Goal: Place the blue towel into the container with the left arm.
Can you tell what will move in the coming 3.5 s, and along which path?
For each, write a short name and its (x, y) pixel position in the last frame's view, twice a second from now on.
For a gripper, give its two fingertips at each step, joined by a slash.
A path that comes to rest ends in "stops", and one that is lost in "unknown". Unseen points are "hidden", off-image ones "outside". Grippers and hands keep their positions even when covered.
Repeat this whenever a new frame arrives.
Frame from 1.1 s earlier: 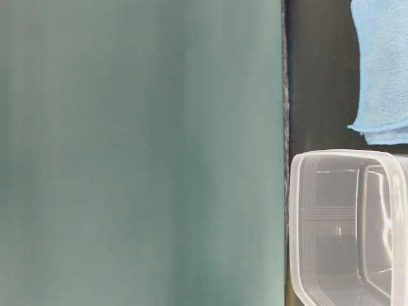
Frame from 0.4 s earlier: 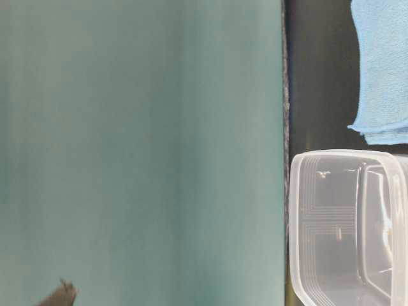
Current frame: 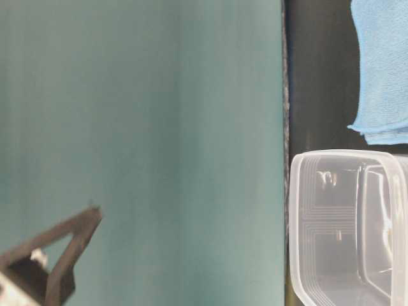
folded blue towel: (392, 54) (392, 54) (392, 54) (392, 54) (396, 52) (273, 70) (208, 135) (226, 221)
black robot gripper: (96, 208)/(101, 214) (165, 105)/(167, 115) (349, 52)/(350, 61) (399, 39)/(399, 51) (407, 37)/(407, 47) (261, 64)/(263, 71) (184, 133)/(186, 140) (203, 220)/(205, 228)

